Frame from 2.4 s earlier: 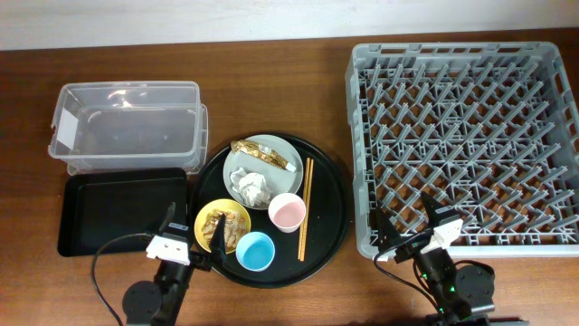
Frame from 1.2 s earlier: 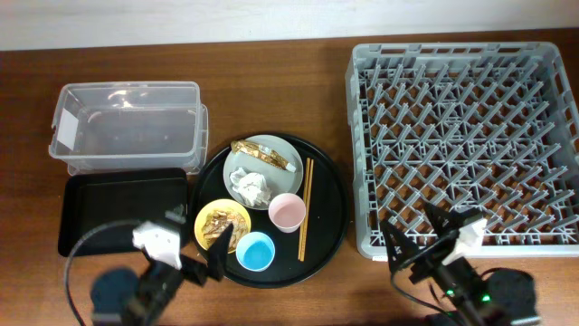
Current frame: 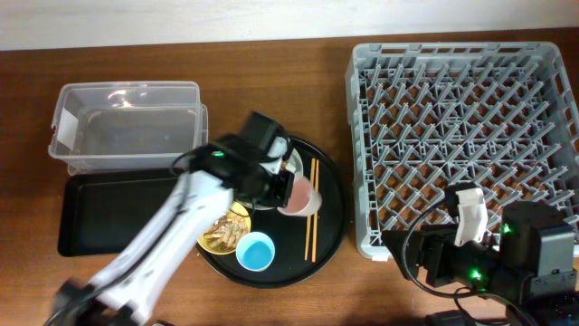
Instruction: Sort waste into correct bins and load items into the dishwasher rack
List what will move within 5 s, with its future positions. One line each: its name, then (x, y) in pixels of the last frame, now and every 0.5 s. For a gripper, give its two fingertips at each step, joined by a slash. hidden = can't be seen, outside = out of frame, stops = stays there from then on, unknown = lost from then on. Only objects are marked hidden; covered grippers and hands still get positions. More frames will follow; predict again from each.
pink cup: (299, 197) (306, 199) (326, 200) (406, 201) (411, 199) (414, 197) (414, 197) (414, 197) hidden hidden hidden
blue cup: (255, 251) (255, 251) (255, 251) (255, 251) (255, 251) (255, 251) (260, 251) (321, 199) (324, 199) (326, 198) (328, 197)
robot's left gripper: (284, 197)/(284, 197) (312, 197)/(312, 197) (307, 191)/(315, 202) (263, 197)/(289, 203) (252, 205)/(274, 210) (261, 245)/(280, 251) (282, 255)/(282, 255) (313, 201)/(313, 201) (308, 194)/(308, 194) (312, 206)/(312, 206) (314, 205)/(314, 205)
robot's right gripper: (384, 235)/(419, 230) (340, 218)/(352, 192) (330, 223)/(338, 206) (412, 213)/(435, 220) (399, 192)/(443, 205) (414, 199)/(461, 210) (411, 205)/(459, 215) (333, 232)/(352, 201) (324, 218)/(341, 192) (325, 217)/(335, 185) (326, 225)/(337, 194)

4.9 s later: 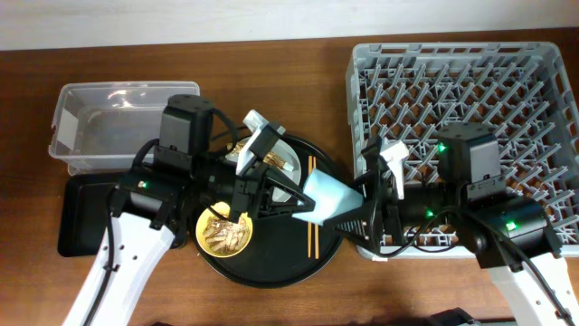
blue cup: (328, 197) (328, 197) (439, 202) (479, 198) (472, 199) stops
yellow bowl: (223, 229) (223, 229) (223, 229) (223, 229) (223, 229) (223, 229) (223, 229) (220, 226) (199, 210) (162, 191) (144, 183)
food scraps: (225, 233) (225, 233) (225, 233) (225, 233) (225, 233) (225, 233) (225, 233) (225, 233) hidden (152, 205) (138, 215)
robot's left gripper: (314, 205)/(314, 205) (314, 202)/(313, 207) (290, 185)/(308, 195) (280, 183)/(302, 193) (267, 188)/(292, 196) (174, 194)/(227, 194) (230, 224)/(258, 226) (251, 235)/(251, 235) (217, 203)/(217, 203) (166, 180)/(166, 180) (142, 176)/(142, 176)
robot's right gripper: (326, 225)/(336, 195) (328, 219)/(334, 197) (464, 199)/(491, 212) (462, 189)/(487, 205) (460, 172)/(501, 194) (453, 226)/(512, 232) stops

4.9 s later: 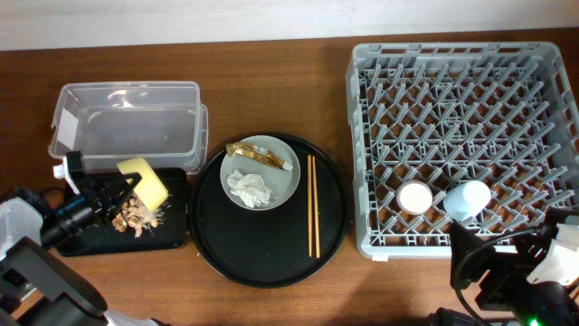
yellow bowl: (144, 183) (147, 186) (170, 195) (220, 220) (250, 244) stops
crumpled white napkin: (249, 187) (249, 187) (249, 187) (249, 187) (250, 189) (252, 190) (216, 164) (175, 137) (174, 137) hidden hidden
gold wrapper: (260, 156) (260, 156) (260, 156) (260, 156) (260, 156) (260, 156) (260, 156) (260, 156) (243, 145) (217, 125) hidden
robot's left gripper: (141, 175)/(141, 175) (140, 178)/(140, 178) (147, 184)/(147, 184) (254, 223)/(254, 223) (245, 207)/(281, 213) (242, 189)/(254, 190) (180, 112)/(180, 112) (218, 127)/(246, 119) (266, 158)/(266, 158) (144, 119)/(166, 106) (120, 199)/(184, 188)

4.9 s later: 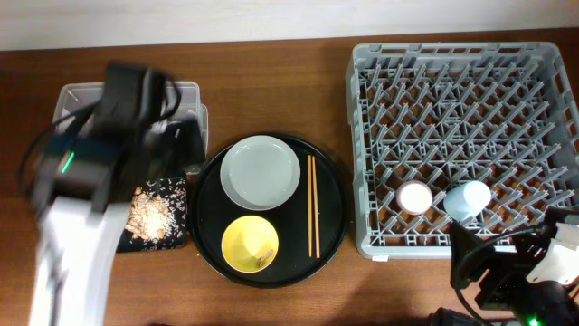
wooden chopstick: (316, 207) (316, 207) (316, 207) (316, 207) (316, 207) (316, 207) (317, 207) (332, 196) (352, 182) (372, 167) (374, 166)
wooden chopstick: (309, 206) (309, 206) (309, 206) (309, 206) (309, 206) (309, 206) (308, 206) (307, 206) (306, 206) (305, 206) (328, 194)
robot's left gripper: (150, 151)/(198, 141) (110, 196)/(177, 193) (163, 201)/(214, 210) (170, 204)/(218, 214) stops
robot's right gripper: (452, 226)/(511, 231) (452, 226)/(511, 231) (452, 226)/(511, 231) (451, 226)/(508, 231) (403, 250)/(439, 251) (306, 227)/(349, 222) (310, 213)/(319, 213) (327, 190)/(328, 190) (339, 170)/(359, 168) (297, 222)/(308, 221) (329, 197)/(330, 197)

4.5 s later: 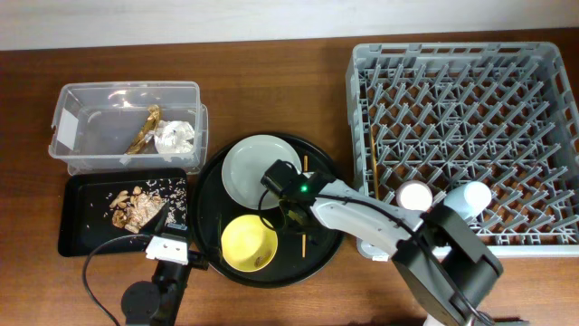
yellow bowl: (250, 244) (250, 244) (250, 244) (255, 242) (393, 156) (465, 116) (439, 138) (427, 145) stops
grey plate: (261, 172) (261, 172) (261, 172) (260, 173) (258, 174) (258, 174) (258, 174) (260, 179) (262, 188) (338, 132) (413, 75)
wooden chopstick: (305, 206) (330, 193) (355, 179) (375, 168) stops
robot's right gripper: (298, 223)/(307, 222) (334, 184)/(335, 184) (348, 165)/(368, 163) (273, 245)/(280, 243) (438, 127)/(439, 127) (484, 127)/(484, 127) (419, 138)/(430, 134) (267, 193)/(289, 193) (300, 192)/(300, 192) (465, 84)/(466, 84) (431, 80)/(437, 79)

